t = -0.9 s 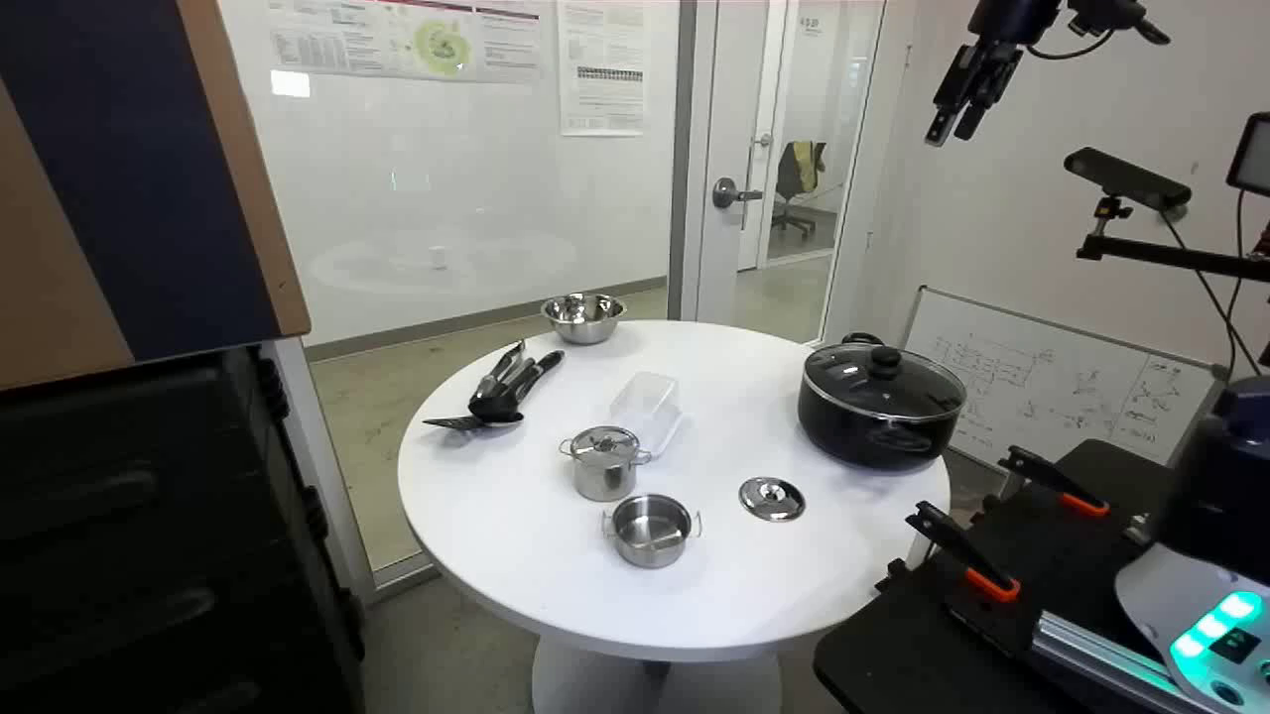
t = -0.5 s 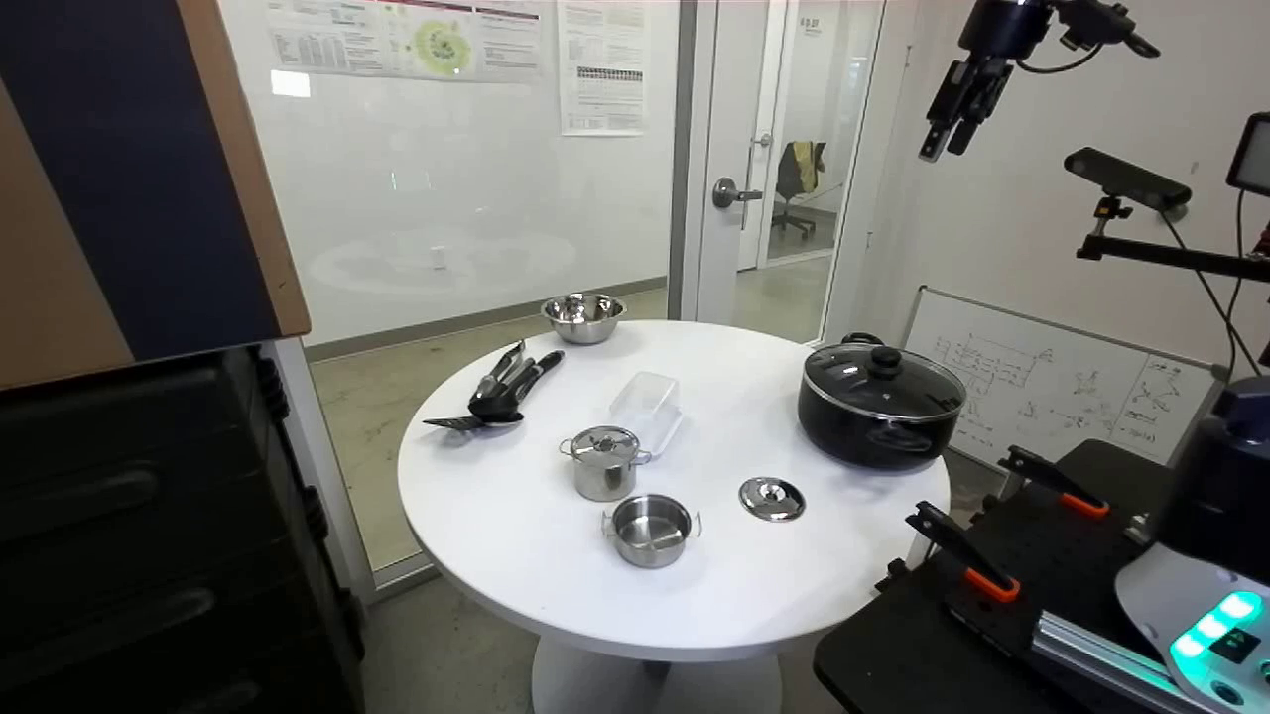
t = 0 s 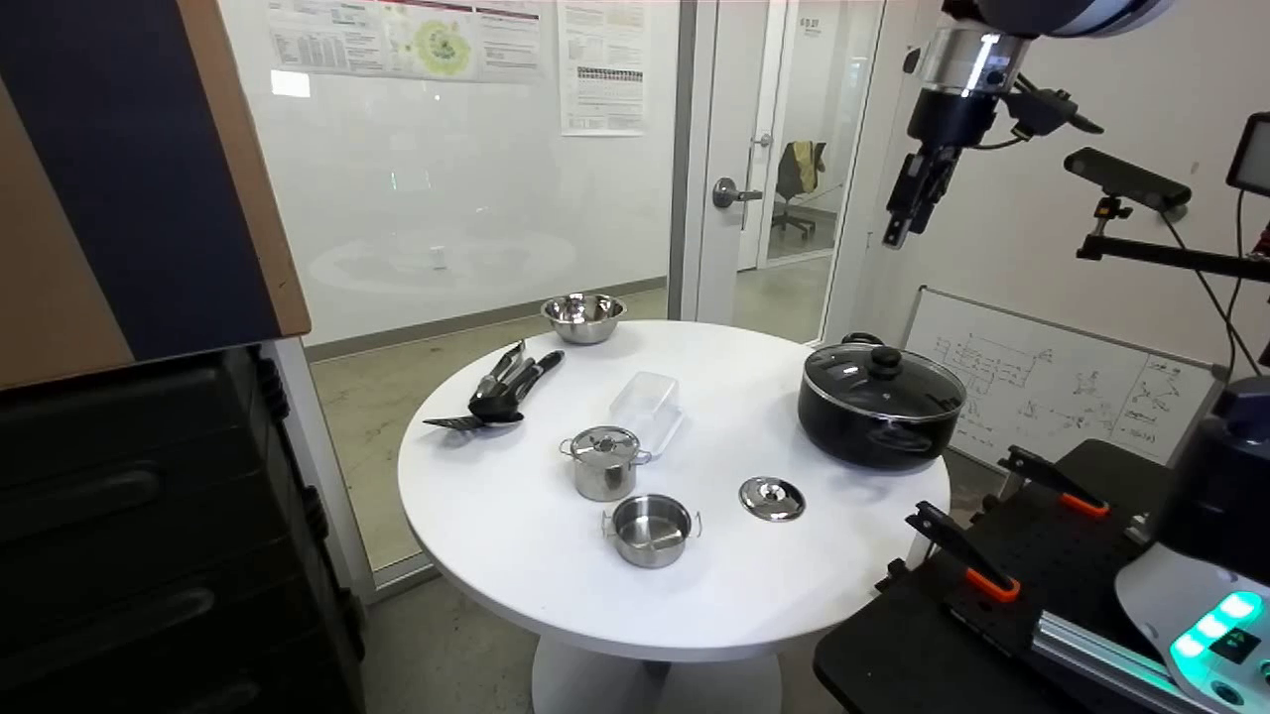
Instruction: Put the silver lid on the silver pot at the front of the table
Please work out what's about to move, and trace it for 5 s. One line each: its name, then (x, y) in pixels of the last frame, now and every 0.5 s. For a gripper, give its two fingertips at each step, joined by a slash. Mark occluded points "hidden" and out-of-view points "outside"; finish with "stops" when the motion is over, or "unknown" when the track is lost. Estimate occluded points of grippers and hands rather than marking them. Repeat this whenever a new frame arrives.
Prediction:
gripper: (912, 230)/(890, 246) (899, 285)/(883, 306) (898, 298)/(879, 319) (845, 353)/(821, 376) (818, 404)/(791, 430) (804, 435)/(776, 461) (791, 460)/(762, 486) (783, 466)/(754, 493) (782, 469)/(755, 494) (784, 479)/(764, 498) (779, 491)/(774, 496)

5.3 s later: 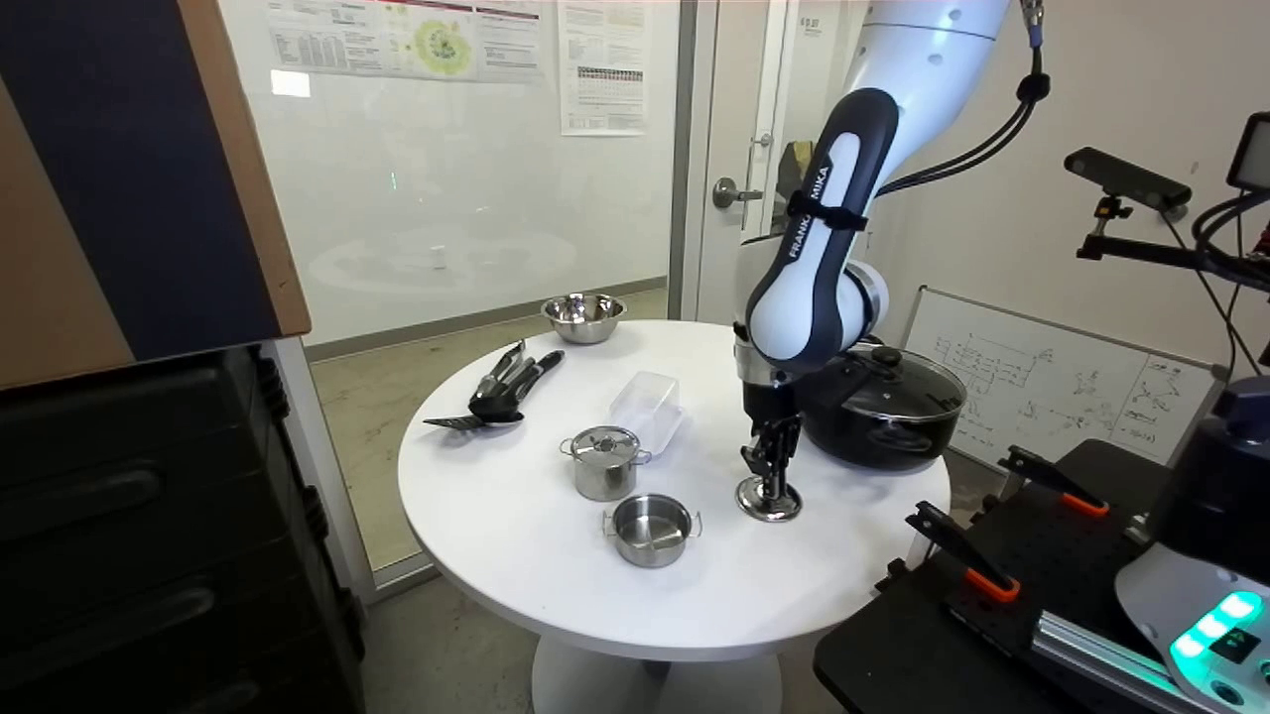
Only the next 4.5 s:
small silver lid: (768, 498) (738, 459) (719, 458) (700, 477) (678, 494) (660, 507) (653, 515) stops
gripper: (777, 490)/(771, 496) (745, 447)/(740, 453) (730, 447)/(726, 454) (709, 465)/(704, 473) (687, 484)/(682, 492) (670, 494)/(665, 502) (661, 504)/(656, 513) stops

